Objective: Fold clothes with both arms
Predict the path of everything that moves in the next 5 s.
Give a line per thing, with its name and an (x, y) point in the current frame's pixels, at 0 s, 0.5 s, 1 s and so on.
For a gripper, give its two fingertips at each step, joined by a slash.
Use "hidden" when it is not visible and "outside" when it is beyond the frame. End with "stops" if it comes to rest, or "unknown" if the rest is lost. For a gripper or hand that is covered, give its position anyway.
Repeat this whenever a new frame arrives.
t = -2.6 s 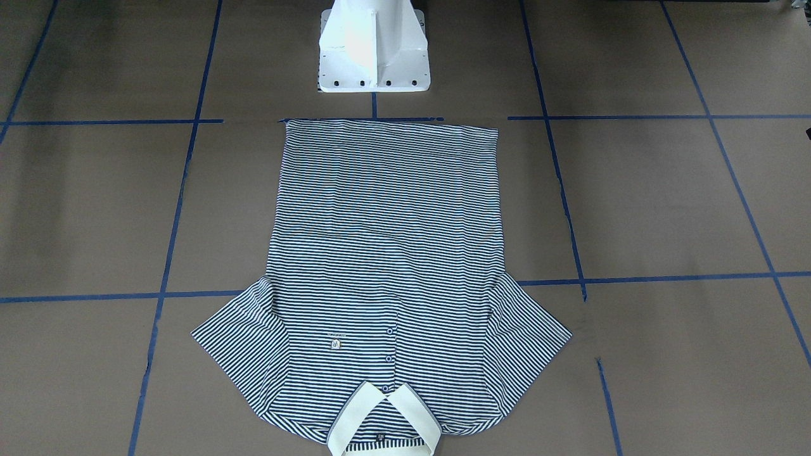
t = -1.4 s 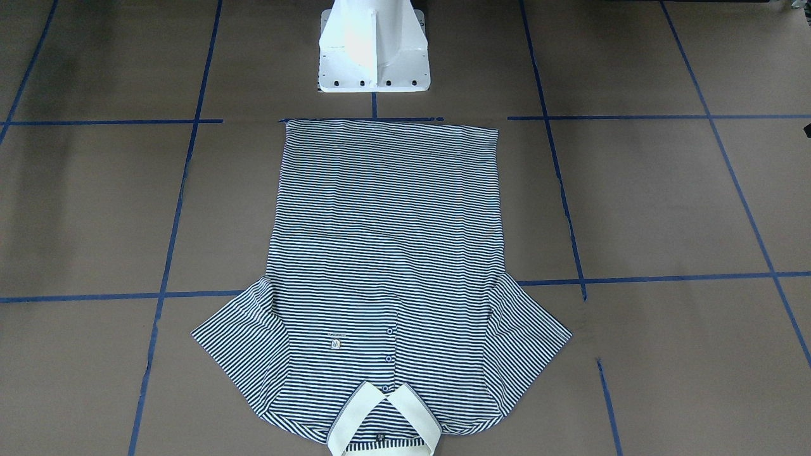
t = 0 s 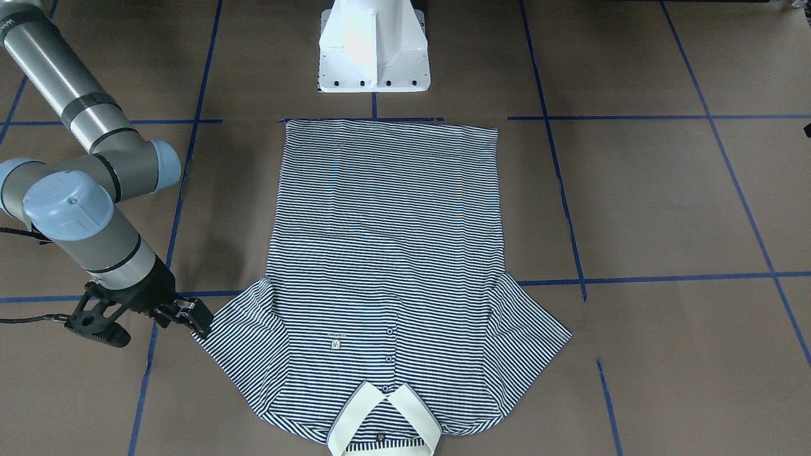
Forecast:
robot's left gripper: outside/(808, 136) outside/(808, 137) outside/(808, 137) outside/(808, 137) outside/(808, 137) outside/(807, 136) outside/(807, 136) outside/(808, 137) outside/(782, 146) (691, 216)/(647, 204) (590, 278)/(550, 278)
robot's right gripper: (207, 334)/(171, 324) (213, 340)/(181, 331) (211, 339)/(188, 332) (207, 333)/(206, 333) (261, 320)/(261, 320) (298, 339)/(297, 339) (299, 348)/(299, 348) (309, 351)/(296, 348) (332, 343)/(290, 334) (262, 320)/(219, 310) (229, 299)/(187, 293)

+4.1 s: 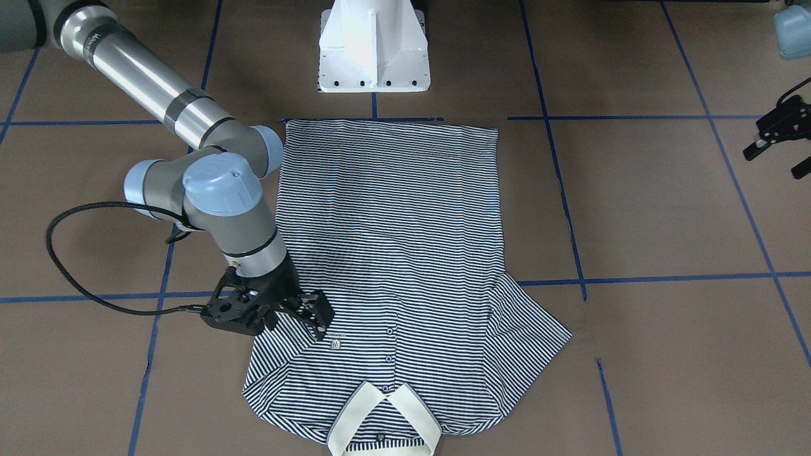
robot's left gripper: (796, 175)/(751, 158) (649, 232)/(605, 225) (586, 299)/(547, 301) (583, 326)/(551, 327) (574, 332)/(549, 332) (572, 335)/(553, 336) (578, 339)/(559, 340) (577, 339)/(558, 340) (575, 338)/(556, 339) (571, 337)/(555, 338) (551, 334)/(550, 334)
robot's right gripper: (323, 337)/(278, 328) (246, 310)/(205, 301) (228, 298)/(186, 292) stops

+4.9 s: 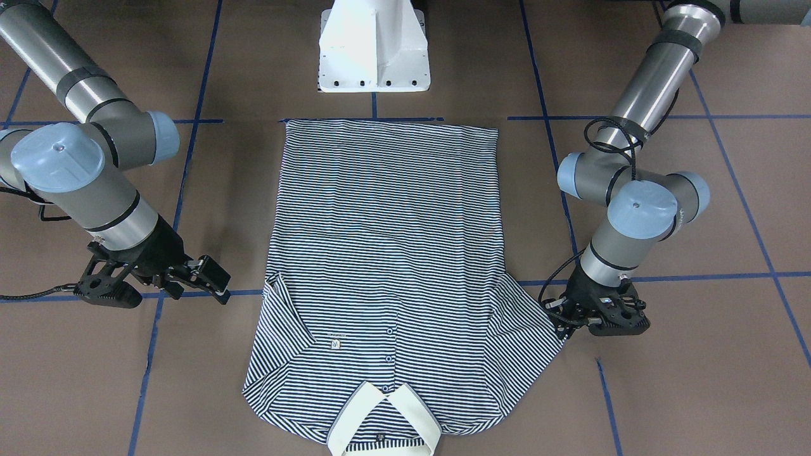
robot's left gripper: (557, 336)/(556, 336) (532, 330)/(531, 330) (483, 332)/(482, 332) (477, 342)/(476, 342) (473, 340)/(468, 340) (486, 316)/(447, 315) (503, 266)/(464, 260) (510, 260)/(470, 254) stops
robot's right gripper: (226, 300)/(183, 296) (227, 300)/(184, 296) (226, 300)/(183, 295) (226, 300)/(183, 296) (229, 300)/(186, 296) (263, 272)/(223, 268) (318, 193)/(281, 189) (323, 140)/(294, 130) (310, 135)/(287, 124) (305, 133)/(286, 123) (299, 132)/(282, 124)

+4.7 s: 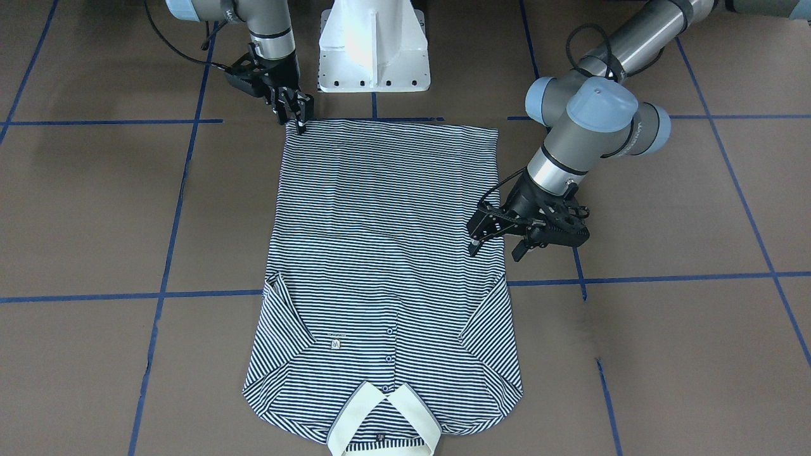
robot's left gripper: (512, 260)/(472, 254) (513, 261)/(472, 255) (511, 259)/(471, 254) (501, 209)/(464, 207) (508, 155)/(475, 155) (506, 135)/(476, 138) (506, 133)/(478, 137) (503, 134)/(481, 137) (501, 135)/(482, 138) (490, 136)/(490, 136) (480, 111)/(480, 111)
robot's right gripper: (302, 133)/(285, 124) (295, 131)/(285, 125) (293, 124)/(292, 124) (296, 117)/(296, 117) (295, 116)/(295, 116) (295, 116)/(295, 116) (295, 116)/(294, 116) (295, 116)/(294, 115) (293, 115)/(292, 115) (293, 115)/(292, 115) (279, 107)/(278, 107)

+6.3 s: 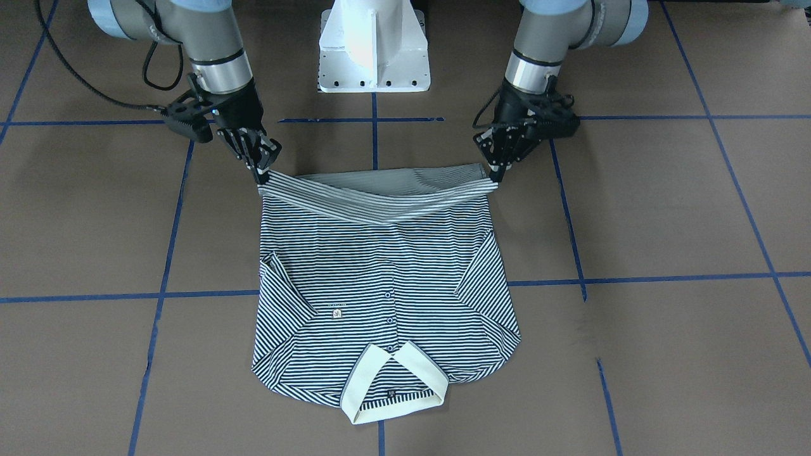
striped polo shirt: (383, 289) (384, 298) (385, 305) stops
robot's left gripper: (493, 178)/(493, 178) (526, 260)/(526, 260) (525, 293)/(524, 293) (529, 314)/(528, 314) (527, 320)/(526, 320) (523, 323)/(522, 323) stops
robot's right gripper: (265, 179)/(264, 179) (250, 261)/(249, 261) (253, 308)/(253, 308) (257, 333)/(256, 332) (254, 340)/(253, 339) (253, 341)/(252, 341) (254, 342)/(254, 342) (257, 345)/(256, 345) (252, 351)/(252, 350) (253, 358)/(252, 357) (257, 367)/(253, 364)

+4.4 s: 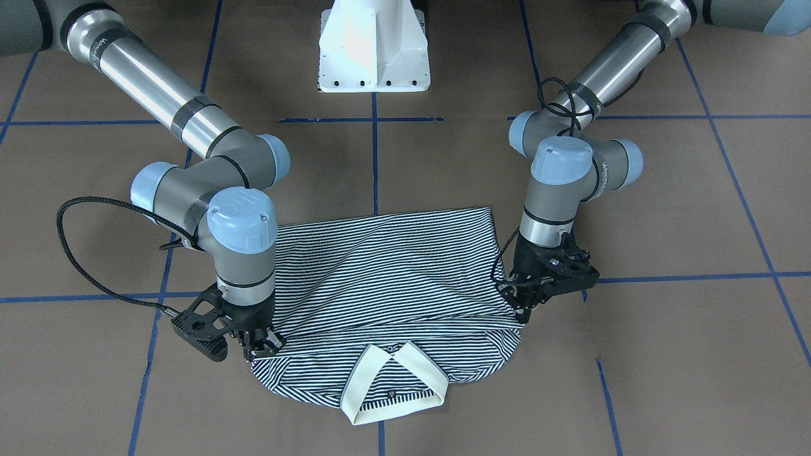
striped polo shirt: (385, 309) (385, 310) (385, 310) (385, 310) (385, 310) (385, 310) (385, 310) (385, 310) (373, 291) (353, 258) (338, 234)
robot's left gripper: (521, 323)/(521, 323) (523, 322)/(520, 323) (531, 319)/(507, 324) (528, 318)/(504, 321) (531, 314)/(507, 316) (532, 313)/(507, 316) (532, 314)/(508, 316) (532, 314)/(508, 316) (533, 314)/(509, 316) (531, 312)/(507, 314) (524, 308)/(500, 309)
robot's right gripper: (252, 356)/(252, 356) (255, 366)/(254, 365) (276, 367)/(249, 350) (274, 311)/(237, 292) (270, 253)/(238, 236) (279, 246)/(251, 231) (271, 246)/(254, 237) (264, 243)/(258, 240) (261, 234)/(261, 234) (257, 178)/(257, 178) (270, 100)/(270, 100)

